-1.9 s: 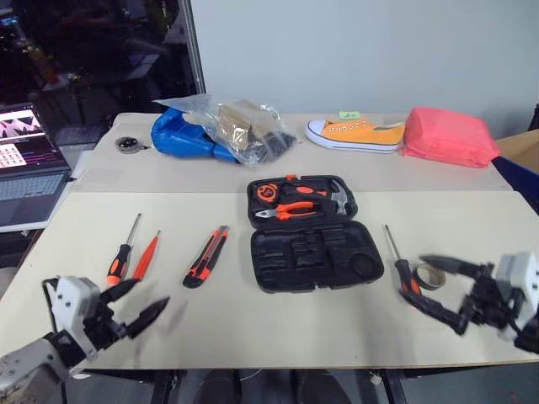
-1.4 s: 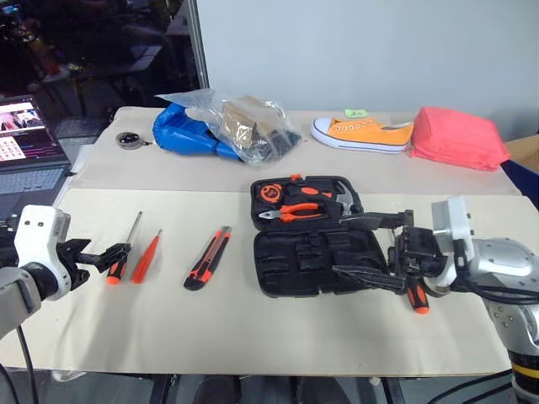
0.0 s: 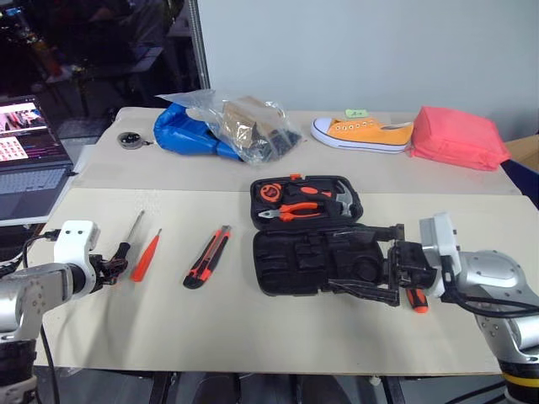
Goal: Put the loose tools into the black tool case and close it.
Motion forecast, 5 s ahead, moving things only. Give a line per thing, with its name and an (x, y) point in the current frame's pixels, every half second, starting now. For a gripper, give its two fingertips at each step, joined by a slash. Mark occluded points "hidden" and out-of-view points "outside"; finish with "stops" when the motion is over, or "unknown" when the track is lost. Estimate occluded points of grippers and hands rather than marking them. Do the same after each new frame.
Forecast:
black and orange screwdriver: (125, 247) (182, 243) (257, 239) (302, 237) (300, 234) (305, 234) (305, 234) (306, 234) (306, 234) (300, 234) (301, 235)
black and orange screwdriver: (408, 274) (409, 273) (410, 273) (413, 274) (414, 274) (418, 277) (417, 276) (419, 277) (419, 277) (419, 238) (362, 230)
slim orange tester screwdriver: (147, 258) hidden hidden hidden hidden (161, 252) (161, 254) hidden hidden hidden (157, 253)
orange and black utility knife: (207, 258) (209, 258) (210, 258) (213, 257) (213, 257) hidden (219, 257) (220, 255) (219, 256) stops
left gripper: (115, 262)/(127, 264) (170, 252)/(179, 256) (243, 241)/(247, 246) (286, 234)/(288, 240) (283, 225)/(284, 230) (292, 229)/(293, 234) (296, 234)/(297, 239) (314, 238)/(318, 271) (320, 238)/(326, 277) (298, 221)/(309, 260) (245, 231)/(259, 269)
right gripper: (333, 234)/(328, 282) (370, 230)/(362, 276) (417, 225)/(405, 269) (442, 217)/(429, 260) (436, 217)/(423, 261) (433, 223)/(418, 265) (442, 227)/(418, 262) (433, 257)/(414, 272) (425, 270)/(409, 279) (423, 234)/(409, 240) (364, 226)/(357, 233)

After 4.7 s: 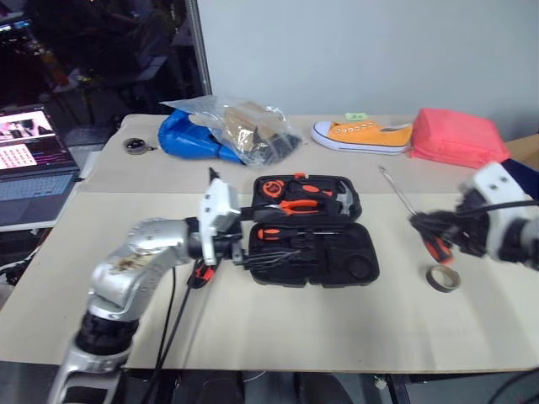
black tool case: (312, 233) (321, 235) (320, 235) (320, 235) (318, 235) (316, 235) (316, 235) (318, 235) (318, 235) (322, 236) (324, 237)
black and orange screwdriver: (296, 234) (305, 235) (305, 235) (304, 235) (302, 236) (300, 236) (300, 236) (302, 236) (302, 236) (306, 236) (309, 237)
black and orange screwdriver: (419, 219) (324, 238) (327, 244) (330, 245) (330, 246) (326, 245) (326, 247) (327, 247) (328, 247) (332, 247) (334, 247)
slim orange tester screwdriver: hidden (157, 253) (156, 254) (156, 255) (153, 255) hidden hidden (153, 256) (160, 252) (234, 236) (287, 237)
roll of black tape: (443, 279) (455, 289) (454, 288) (453, 287) (451, 287) hidden hidden (449, 286) hidden (456, 290) (456, 290)
left gripper: (287, 212)/(301, 252) (217, 243)/(231, 280) (218, 243)/(232, 281) (221, 244)/(235, 283) (223, 245)/(238, 285) (229, 245)/(241, 286) (212, 247)/(228, 281) (148, 247)/(171, 258) (151, 259)/(163, 260) (222, 239)/(227, 247) (273, 234)/(275, 245)
right gripper: (423, 215)/(410, 221) (325, 233)/(321, 241) (329, 238)/(326, 246) (332, 239)/(328, 248) (330, 234)/(329, 246) (337, 230)/(335, 235) (330, 238)/(328, 249) (330, 230)/(326, 271) (330, 234)/(323, 280) (369, 240)/(358, 286) (412, 238)/(398, 284)

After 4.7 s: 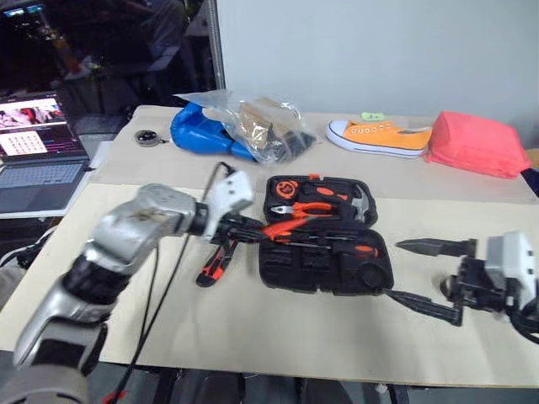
slim orange tester screwdriver: (280, 227) (292, 244) (297, 251) (297, 251) (295, 251) (293, 252) (296, 252) stops
orange and black utility knife: (220, 256) (220, 256) (220, 256) (220, 256) (221, 256) (219, 256) (220, 257) (220, 255) (271, 207) (313, 278) (308, 269)
left gripper: (266, 226)/(268, 237) (278, 240)/(279, 250) (284, 244)/(285, 255) (290, 236)/(290, 244) (295, 240)/(295, 246) (286, 222)/(284, 228) (231, 239)/(251, 237) (211, 258)/(229, 261) (262, 208)/(270, 226) (302, 271)/(309, 292) (295, 265)/(300, 280)
right gripper: (395, 244)/(382, 290) (423, 234)/(409, 280) (433, 232)/(419, 276) (428, 235)/(414, 279) (422, 236)/(409, 280) (418, 238)/(404, 282) (410, 235)/(397, 278) (406, 233)/(395, 276) (412, 234)/(400, 276) (434, 242)/(422, 284) (433, 251)/(422, 294)

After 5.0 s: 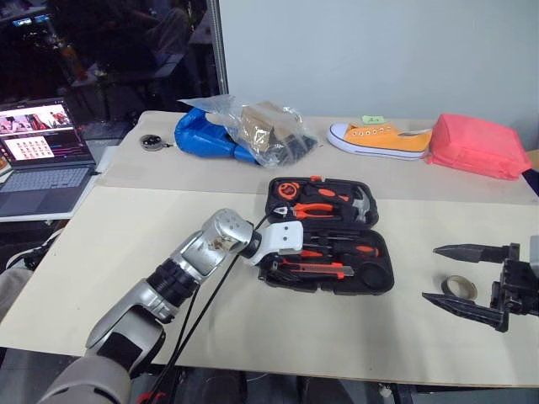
roll of black tape: (459, 290) (461, 291) (463, 292) (463, 291) (461, 290) (460, 289) (458, 288) (416, 258) (390, 265) (377, 277) (376, 276)
left gripper: (295, 265)/(300, 280) (299, 261)/(301, 272) (302, 257)/(303, 264) (305, 253)/(308, 265) (302, 238)/(310, 264) (307, 234)/(318, 279) (311, 230)/(322, 282) (289, 219)/(303, 267) (275, 223)/(291, 271) (267, 225)/(285, 271) (266, 204)/(279, 222)
right gripper: (433, 251)/(422, 294) (431, 249)/(419, 291) (429, 247)/(416, 289) (436, 254)/(420, 292) (449, 265)/(430, 296) (464, 274)/(442, 294) (457, 282)/(447, 292) (416, 257)/(410, 264) (393, 267)/(388, 274) (377, 271)/(373, 284) (365, 213)/(362, 223)

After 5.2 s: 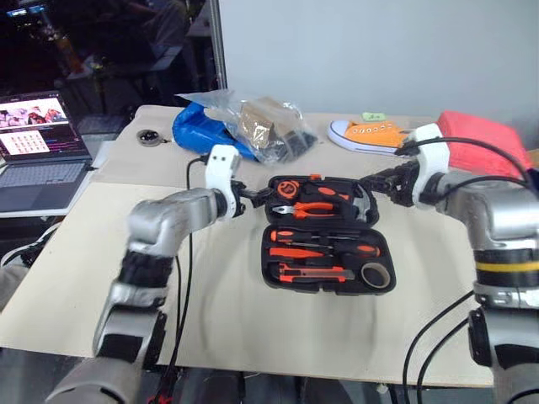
black tool case: (327, 237) (333, 236) (327, 234) (328, 235) (325, 236) (294, 235) (292, 231) (286, 233) (279, 236) (272, 238) (272, 241)
black and orange screwdriver: (312, 237) (318, 237) (313, 236) (313, 236) (311, 236) (280, 241) (277, 242) (272, 242) (266, 241) (260, 240) (260, 242)
black and orange screwdriver: (336, 247) (344, 248) (338, 246) (339, 247) (335, 247) (304, 252) (302, 253) (296, 253) (290, 252) (284, 252) (284, 254)
slim orange tester screwdriver: (299, 252) (305, 254) (299, 252) (300, 252) (297, 252) (265, 257) (263, 258) (258, 257) (251, 256) (245, 255) (245, 259)
orange and black utility knife: (310, 273) (316, 275) (311, 272) (311, 273) (308, 273) (274, 279) (272, 280) (266, 279) (258, 278) (251, 277) (252, 281)
roll of black tape: (376, 276) (383, 280) (377, 275) (377, 276) (374, 277) (339, 284) (338, 284) (331, 284) (324, 284) (316, 284) (317, 286)
left gripper: (268, 192)/(275, 193) (271, 188)/(277, 193) (283, 185)/(289, 190) (269, 186)/(276, 192) (269, 187)/(276, 195) (240, 183)/(244, 190) (237, 180)/(239, 187) (233, 182)/(237, 189) (230, 185)/(235, 192) (227, 188)/(232, 195) (224, 186)/(228, 192)
right gripper: (360, 179)/(358, 184) (371, 196)/(366, 202) (382, 194)/(379, 199) (370, 192)/(366, 199) (373, 193)/(370, 199) (355, 198)/(353, 205) (355, 199)/(353, 205) (348, 200)/(346, 207) (342, 202)/(339, 209) (335, 205)/(333, 211) (326, 210)/(323, 217)

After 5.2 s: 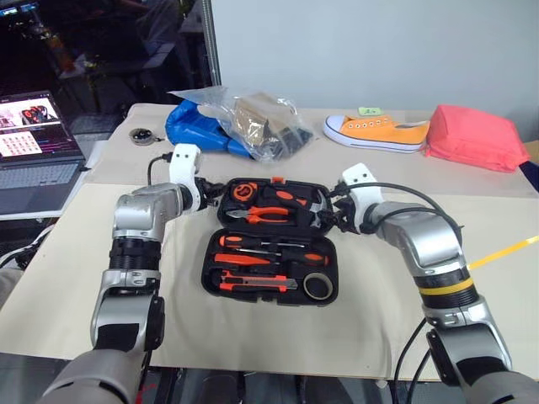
black tool case: (272, 242) (274, 242) (273, 242) (276, 241) (276, 235) (277, 230) (279, 221) (275, 256) (269, 266) (264, 254) (253, 226)
black and orange screwdriver: (259, 243) (262, 243) (261, 243) (263, 242) (264, 239) (264, 235) (264, 233) hidden hidden hidden hidden
slim orange tester screwdriver: (245, 260) (247, 259) (246, 259) (248, 258) (248, 255) (249, 251) (248, 248) hidden hidden hidden hidden
orange and black utility knife: (252, 282) (254, 281) (252, 281) (255, 280) (256, 276) (257, 273) (253, 271) hidden hidden hidden hidden
roll of black tape: (318, 287) (320, 287) (318, 286) (320, 285) (321, 281) (322, 277) (318, 280) hidden hidden hidden hidden
left gripper: (223, 185)/(226, 191) (251, 179)/(252, 185) (244, 189)/(247, 196) (234, 191)/(237, 197) (231, 189)/(234, 196) (228, 187)/(231, 194) (224, 178)/(227, 185) (187, 223)/(194, 236) (178, 260)/(187, 294) (202, 275)/(214, 327) (213, 247)/(238, 283)
right gripper: (323, 212)/(319, 219) (322, 212)/(318, 218) (322, 209)/(319, 216) (324, 206)/(322, 213) (328, 202)/(325, 208) (332, 197)/(329, 204) (346, 198)/(344, 205) (372, 246)/(368, 252) (353, 280)/(349, 287) (308, 284)/(306, 290) (308, 231)/(306, 237)

